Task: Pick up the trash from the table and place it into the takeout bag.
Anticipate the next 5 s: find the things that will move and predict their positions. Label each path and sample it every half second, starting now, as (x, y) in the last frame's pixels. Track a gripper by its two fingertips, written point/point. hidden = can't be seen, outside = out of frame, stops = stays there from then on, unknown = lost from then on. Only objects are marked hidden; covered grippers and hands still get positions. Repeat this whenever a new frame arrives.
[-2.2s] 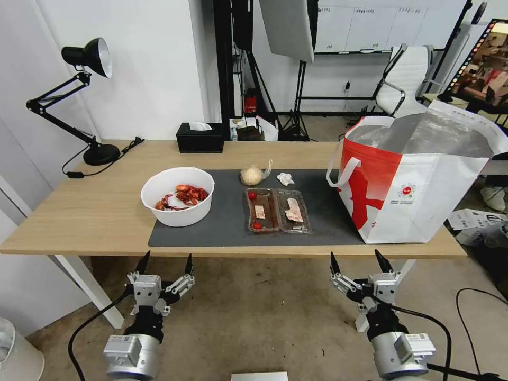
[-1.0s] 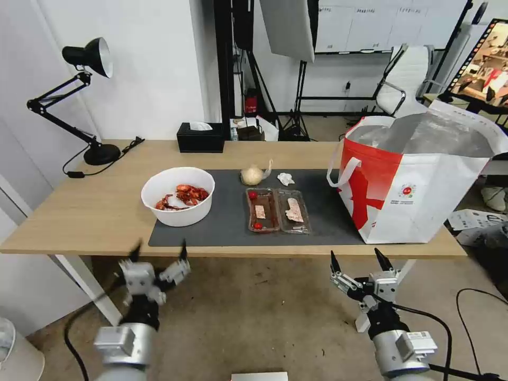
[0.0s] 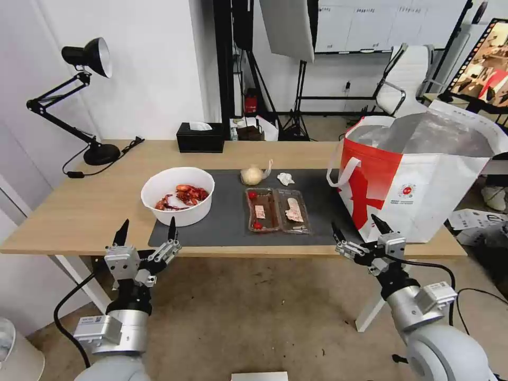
clear plastic clamshell food container: (277, 211) (277, 211) (277, 211) (277, 211) (277, 211) (277, 211) (274, 208) (271, 205) (268, 204) (266, 205) (263, 206)
robot's left gripper: (126, 223)/(173, 219) (125, 227)/(173, 223) (124, 229)/(172, 225) (122, 233)/(170, 230) (122, 243)/(168, 239) (121, 244)/(168, 240) (123, 244)/(169, 241) (122, 244)/(168, 241) (120, 245)/(166, 241) (117, 243)/(165, 239) (115, 242)/(163, 237)
robot's right gripper: (372, 216)/(334, 223) (372, 218)/(333, 225) (348, 236)/(318, 229) (297, 243)/(283, 221) (286, 235)/(271, 213) (281, 235)/(267, 212) (280, 233)/(267, 210) (286, 224)/(270, 203) (276, 219)/(257, 201) (276, 217)/(258, 197) (282, 164)/(258, 166)

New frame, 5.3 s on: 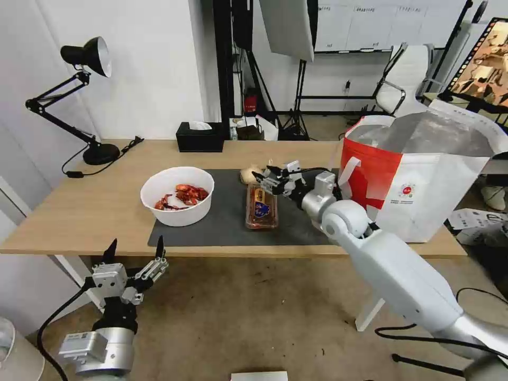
clear plastic clamshell food container: (262, 206) (262, 206) (262, 206) (262, 206) (262, 206) (262, 206) (262, 206) (261, 203) (255, 184) (249, 165) (282, 145)
robot's left gripper: (114, 243)/(161, 238) (135, 238)/(177, 235) (177, 233)/(207, 225) (203, 221)/(226, 211) (227, 211)/(248, 200) (239, 216)/(257, 201) (242, 220)/(261, 205) (249, 216)/(261, 207) (254, 212)/(256, 211) (249, 187)/(249, 186) (254, 104)/(254, 104)
robot's right gripper: (268, 168)/(254, 174) (264, 187)/(263, 187) (260, 186)/(260, 186) (263, 186)/(263, 186) (265, 188)/(265, 188) (270, 187)/(269, 187) (268, 192)/(268, 192) (270, 193)/(269, 193) (270, 193)/(270, 193) (289, 159)/(282, 158) (320, 196)/(295, 201)

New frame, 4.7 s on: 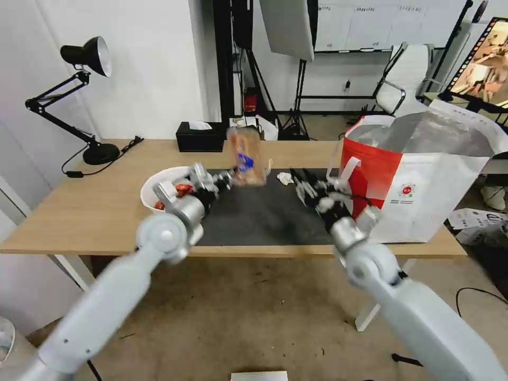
clear plastic clamshell food container: (247, 157) (306, 136) (365, 116) (401, 105) hidden hidden hidden hidden hidden hidden hidden
robot's left gripper: (235, 164)/(235, 163) (296, 75)/(296, 75) (371, 93)/(371, 93) (376, 116)/(377, 116) (372, 102)/(389, 113) (294, 117)/(327, 137) (213, 177)/(247, 195) (166, 211)/(205, 221) (162, 224)/(201, 231) (164, 227)/(202, 232) (165, 230)/(203, 234)
robot's right gripper: (306, 174)/(292, 174) (327, 200)/(297, 206) (334, 204)/(302, 211) (336, 206)/(305, 213) (337, 208)/(305, 215) (375, 194)/(337, 201) (387, 209)/(347, 216) (388, 233)/(347, 237) (384, 239)/(344, 244) (382, 240)/(342, 245) (345, 226)/(311, 234)

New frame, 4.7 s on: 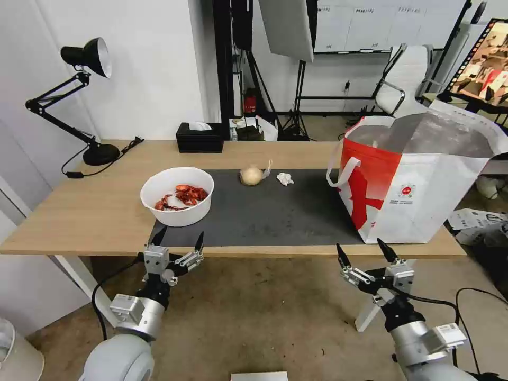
crumpled white tissue: (285, 179) (285, 179) (285, 179) hidden hidden hidden (288, 172) (307, 134) (389, 118) hidden hidden
robot's left gripper: (165, 229)/(203, 234) (164, 230)/(202, 235) (155, 233)/(193, 236) (152, 236)/(190, 238) (150, 237)/(189, 239) (150, 237)/(188, 239) (149, 235)/(188, 237) (146, 230)/(187, 233) (156, 231)/(196, 235) (159, 231)/(199, 235) (158, 226)/(199, 231)
robot's right gripper: (375, 239)/(336, 245) (326, 212)/(295, 221) (304, 173)/(274, 177) (304, 165)/(278, 168) (300, 174)/(275, 176) (295, 177)/(282, 177) (290, 171)/(290, 171) (303, 132)/(303, 132) (408, 104)/(407, 104) (418, 119)/(401, 118) (395, 119)/(359, 118)

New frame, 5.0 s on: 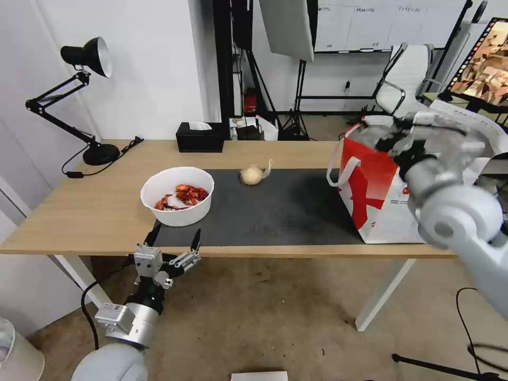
pale partly peeled pear: (252, 175) (252, 175) (252, 175) (252, 175) (252, 175) (252, 175) (252, 175) (252, 175) (251, 173) (270, 160) (350, 120)
robot's left gripper: (158, 226)/(199, 231) (150, 231)/(192, 234) (155, 239)/(195, 242) (157, 240)/(198, 243) (166, 236)/(206, 241) (165, 237)/(205, 242) (157, 240)/(196, 243) (153, 240)/(193, 243) (154, 241)/(194, 244) (153, 240)/(193, 243) (160, 240)/(201, 244)
robot's right gripper: (395, 119)/(359, 118) (349, 184)/(316, 193) (354, 236)/(321, 243) (354, 238)/(321, 244) (343, 222)/(311, 229) (302, 173)/(275, 179) (270, 160)/(245, 168) (261, 166)/(238, 174) (259, 172)/(246, 177) (264, 151)/(262, 152) (355, 115)/(353, 115)

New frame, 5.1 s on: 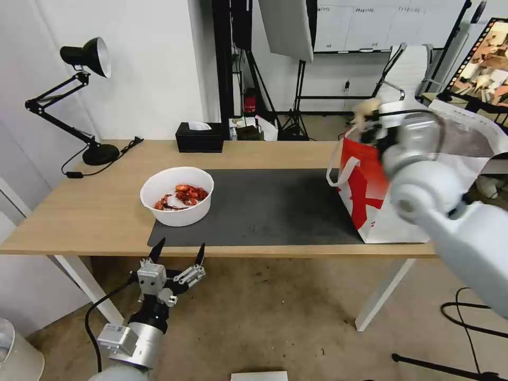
pale partly peeled pear: (366, 112) (396, 119) hidden hidden hidden hidden hidden hidden hidden hidden hidden
robot's left gripper: (163, 240)/(204, 245) (167, 239)/(208, 244) (164, 240)/(206, 244) (164, 239)/(207, 244) (158, 237)/(202, 241) (142, 240)/(188, 242) (145, 243)/(190, 245) (148, 244)/(192, 247) (149, 245)/(193, 248) (141, 228)/(184, 229) (134, 189)/(167, 185)
robot's right gripper: (372, 112)/(369, 112) (404, 119)/(394, 120) (425, 117)/(387, 120) (435, 125)/(389, 128) (405, 111)/(363, 111) (355, 171)/(321, 179) (358, 226)/(322, 233) (360, 235)/(325, 241) stops

